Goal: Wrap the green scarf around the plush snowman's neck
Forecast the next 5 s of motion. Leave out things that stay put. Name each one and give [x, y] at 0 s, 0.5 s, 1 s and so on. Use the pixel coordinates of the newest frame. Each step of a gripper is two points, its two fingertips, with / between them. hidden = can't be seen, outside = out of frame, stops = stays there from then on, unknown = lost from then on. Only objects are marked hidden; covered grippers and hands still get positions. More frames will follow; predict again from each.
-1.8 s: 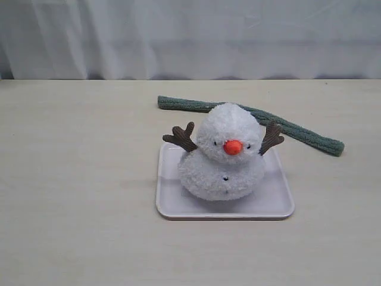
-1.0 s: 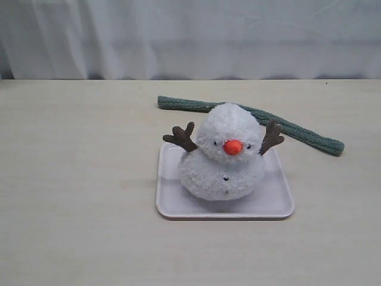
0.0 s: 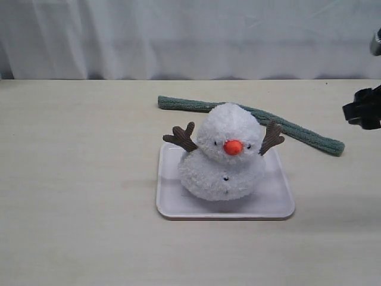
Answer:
green scarf: [253, 117] [253, 117] [252, 116] [256, 109] [278, 80] [298, 53] [271, 49] [232, 66] [211, 87] [209, 97] [206, 94]
robot's right gripper: [347, 121]/outside [311, 141]/[337, 122] [297, 135]/[319, 118] [298, 133]/[302, 130] [315, 85]/[317, 83] outside outside outside [235, 13]/[237, 9] [224, 29]/[226, 25] [215, 17]/[217, 14]

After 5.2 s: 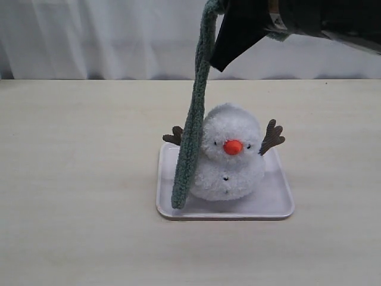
green scarf: [204, 88] [208, 79] [221, 95] [231, 118] [235, 135] [230, 145] [224, 146] stops
robot's right gripper: [223, 2]/outside outside [254, 42]/[256, 40] [262, 99]/[264, 97] [275, 149]/[277, 147] [258, 174]/[261, 171] [247, 192]/[277, 162] [255, 158]/[283, 135] [249, 118]/[251, 116] [248, 115]/[251, 113] [266, 107]/[268, 105]

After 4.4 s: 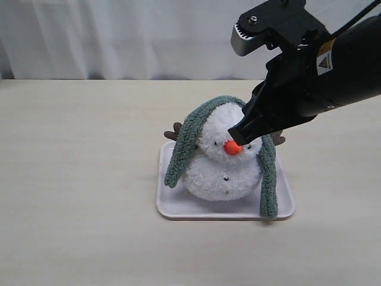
robot's left gripper: outside outside outside outside [72, 82]/[72, 82] [67, 98]/[67, 98] [166, 104]/[166, 104] [58, 50]/[58, 50] [161, 81]/[161, 81] [167, 128]/[185, 144] [178, 137]/[199, 159]
robot's right gripper: [246, 115]/[248, 114] [262, 103]/[264, 101] [280, 89]/[283, 86] [273, 91]/[275, 89] [270, 94]/[272, 91] [270, 94]/[272, 91] [271, 96]/[273, 94] [271, 98]/[274, 96] [273, 103]/[275, 100] [276, 97]/[279, 95] [261, 103]/[264, 101]

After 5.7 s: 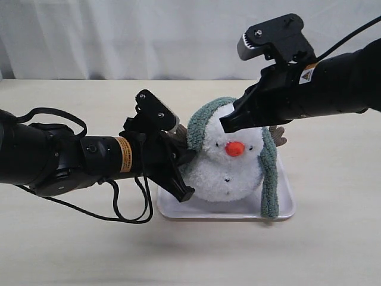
green scarf: [226, 147] [225, 147] [226, 147] [228, 147] [231, 149] [230, 152] [232, 156] [232, 156] [232, 156] [231, 156] [230, 160]
white plush snowman: [225, 155] [224, 156] [224, 156] [225, 155] [226, 155] [225, 158] [227, 160] [227, 159] [228, 158] [228, 161] [230, 165]
robot's left gripper: [192, 152]/[194, 155] [184, 154]/[185, 154] [191, 167]/[191, 167] [198, 155]/[198, 155] [198, 175]/[199, 175] [199, 184]/[199, 184] [201, 194]/[202, 194] [202, 193]/[203, 194] [201, 166]/[202, 167] [190, 184]/[197, 189] [194, 152]/[215, 171]
robot's right gripper: [235, 110]/[237, 109] [231, 119]/[233, 118] [229, 110]/[231, 109] [228, 111]/[230, 110] [226, 108]/[228, 107] [226, 104]/[228, 103] [227, 111]/[229, 110] [241, 97]/[243, 96] [223, 117]/[225, 116] [224, 129]/[226, 128] [226, 139]/[227, 138]

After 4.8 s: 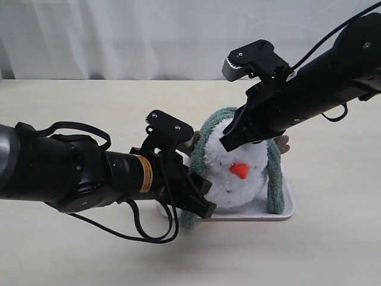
green scarf: [231, 158] [229, 163] [229, 166] [229, 166] [229, 167] [229, 167] [229, 167] [232, 171] [234, 174] [234, 174] [233, 171]
white plush snowman: [229, 163] [230, 168] stops
robot's left gripper: [189, 173]/[211, 189] [163, 134]/[183, 157] [205, 122]/[207, 127] [227, 118]/[227, 118] [211, 127]/[211, 127] [214, 107]/[214, 107] [233, 138]/[233, 138] [216, 133]/[216, 133] [219, 135]/[219, 135] [215, 145]/[215, 145] [217, 129]/[217, 129]
robot's right gripper: [226, 139]/[227, 137] [226, 145]/[228, 143] [229, 165]/[230, 163] stops

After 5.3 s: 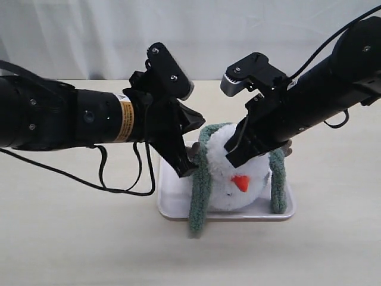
green scarf: [233, 167] [233, 161] [233, 161] [239, 160] [240, 160] [237, 160] [234, 158] [235, 159] [239, 161] [240, 164] [239, 164]
white plush snowman: [230, 167] [229, 159] stops
robot's left gripper: [203, 123]/[203, 123] [187, 173]/[187, 174] [196, 177]/[211, 201] [211, 190]/[216, 197] [220, 206]/[220, 206] [210, 195]/[222, 212] [208, 176]/[229, 194] [199, 183]/[220, 201] [226, 194]/[227, 195] [223, 202]/[223, 203] [222, 207]/[222, 207]
robot's right gripper: [227, 153]/[229, 152] [221, 112]/[231, 103] [226, 116]/[245, 103] [225, 122]/[243, 110] [223, 118]/[239, 107] [225, 121]/[242, 110] [226, 124]/[242, 113] [226, 125]/[242, 114] [226, 124]/[242, 113] [225, 128]/[241, 118] [250, 120]/[267, 108]

